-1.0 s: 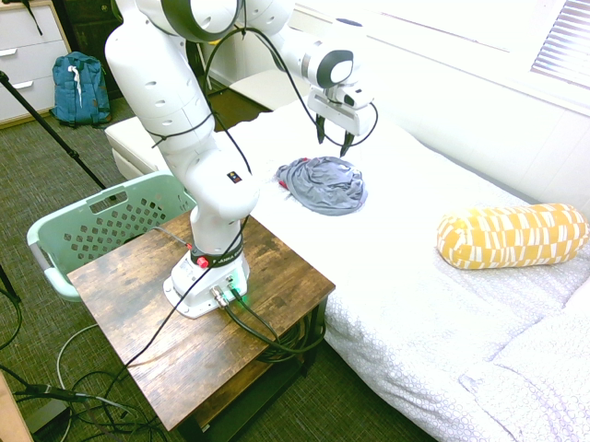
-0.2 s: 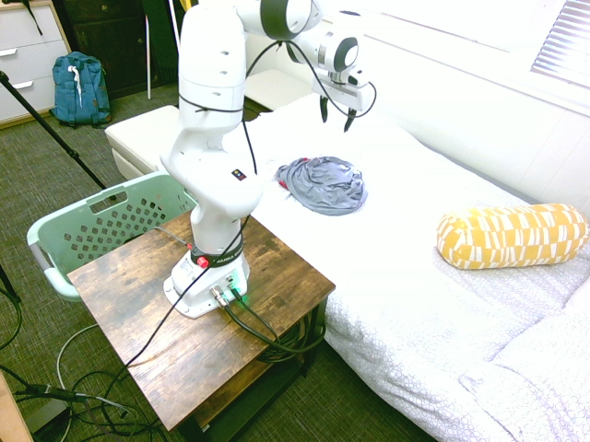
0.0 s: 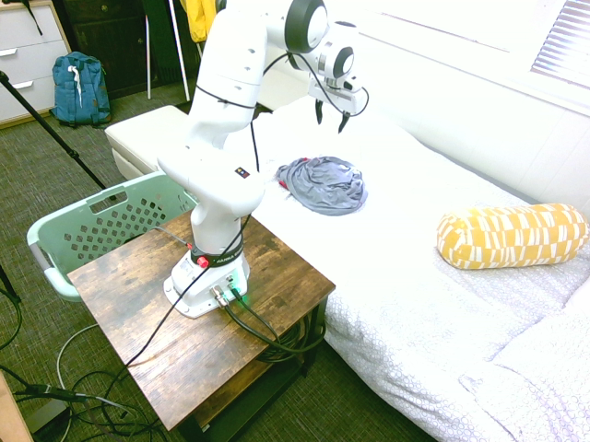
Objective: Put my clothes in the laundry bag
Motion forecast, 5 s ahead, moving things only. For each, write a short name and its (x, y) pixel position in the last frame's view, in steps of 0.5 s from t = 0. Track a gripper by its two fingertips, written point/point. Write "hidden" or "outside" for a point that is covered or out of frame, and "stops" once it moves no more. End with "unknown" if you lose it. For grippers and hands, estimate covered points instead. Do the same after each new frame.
gray garment with red trim: (324, 185) (324, 185) (324, 185) (324, 185) (324, 185) (324, 185) (324, 185) (325, 182) (298, 161) (256, 132) (198, 124)
robot gripper: (319, 124)/(339, 134) (318, 156)/(337, 164) (318, 177)/(336, 186) (315, 189)/(333, 199) (313, 191)/(331, 203) (315, 191)/(329, 201) (320, 191)/(327, 196) (326, 172)/(332, 175) (296, 131)/(303, 133) (248, 82)/(255, 84) (187, 66)/(195, 67)

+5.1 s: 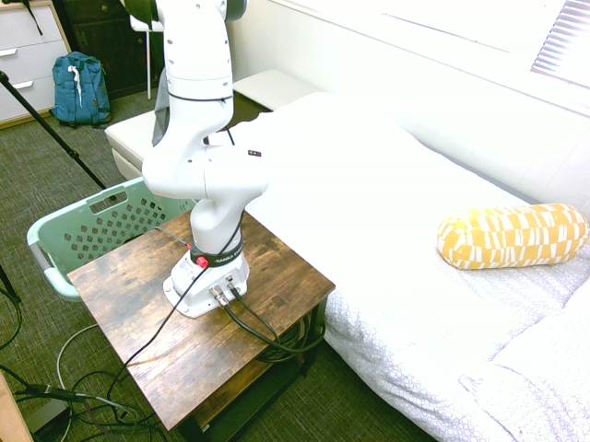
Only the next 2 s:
gray garment with red trim: (181, 124) (107, 173) hidden hidden hidden
robot gripper: (169, 66)/(178, 67) (90, 109)/(101, 109) (119, 105)/(135, 107) (155, 98)/(177, 101) (192, 90)/(218, 95)

